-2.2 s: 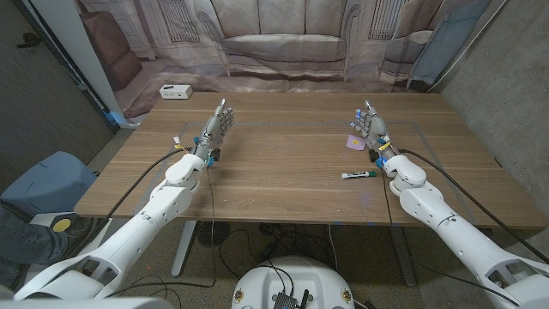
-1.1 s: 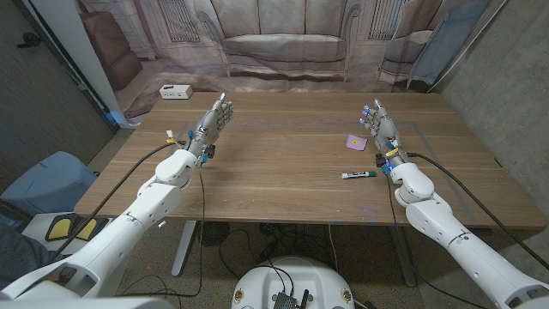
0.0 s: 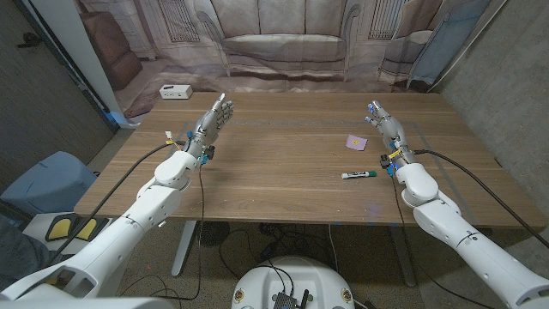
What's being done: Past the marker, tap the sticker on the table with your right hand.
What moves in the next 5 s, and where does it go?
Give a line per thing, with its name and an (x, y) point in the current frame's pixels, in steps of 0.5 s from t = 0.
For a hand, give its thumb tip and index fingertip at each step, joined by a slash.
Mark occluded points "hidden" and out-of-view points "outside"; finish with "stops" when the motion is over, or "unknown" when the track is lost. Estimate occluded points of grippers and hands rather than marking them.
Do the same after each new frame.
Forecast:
right robot hand: (374, 101)/(369, 106) (373, 102)/(371, 106) (372, 104)/(373, 106) (367, 106)/(372, 104) (362, 107)/(371, 102) (358, 110)/(369, 102) (355, 113)/(368, 103) (353, 117)/(365, 106) (351, 120)/(363, 109) (350, 121)/(362, 112) (350, 122)/(360, 115)

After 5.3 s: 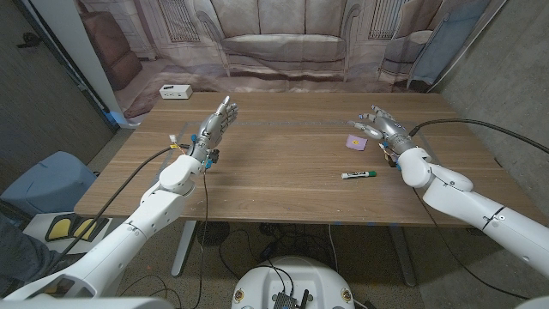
right robot hand: (349, 123)/(359, 117) (346, 125)/(357, 120) (345, 128)/(354, 123) (345, 130)/(354, 126) (346, 132)/(354, 129) (346, 134)/(355, 132) (347, 136)/(356, 134) (347, 136)/(356, 136) (346, 137)/(357, 138) (346, 141)/(357, 139) (345, 145)/(357, 140)

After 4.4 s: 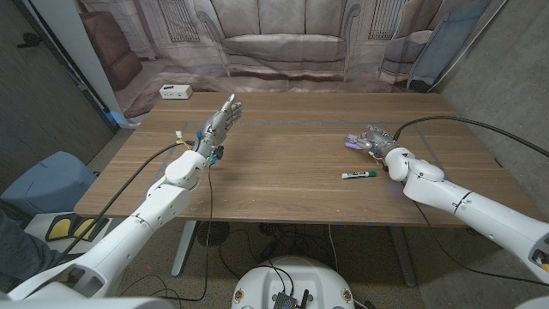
right robot hand: (346, 140)/(357, 139) (345, 144)/(357, 140) (345, 145)/(357, 140) (346, 146)/(358, 140) (345, 147)/(358, 140) (345, 148)/(358, 141) (345, 147)/(358, 142) (347, 143)/(359, 140) (347, 139)/(359, 136) (347, 137)/(361, 126) (347, 138)/(362, 120)

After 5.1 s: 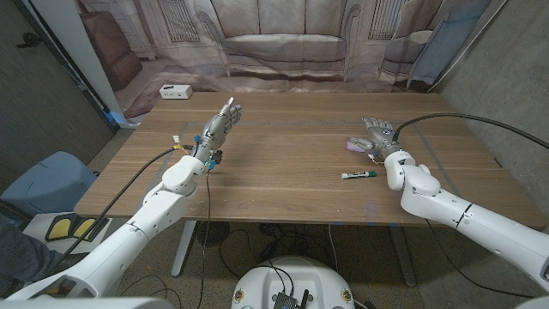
left robot hand: (232, 98)/(239, 106) (232, 97)/(239, 105) (232, 97)/(239, 104) (232, 96)/(239, 104) (232, 96)/(240, 104) (231, 94)/(238, 102) (231, 94)/(238, 101) (233, 91)/(240, 99) (235, 88)/(242, 96) (238, 86)/(246, 94) (240, 87)/(248, 94)
right robot hand: (347, 138)/(362, 119) (347, 133)/(362, 116) (347, 128)/(362, 113) (347, 124)/(362, 110) (349, 118)/(361, 109) (353, 115)/(361, 108) (358, 109)/(362, 106) (361, 106)/(361, 108) (365, 104)/(360, 108) (367, 105)/(358, 110) (367, 106)/(357, 112)

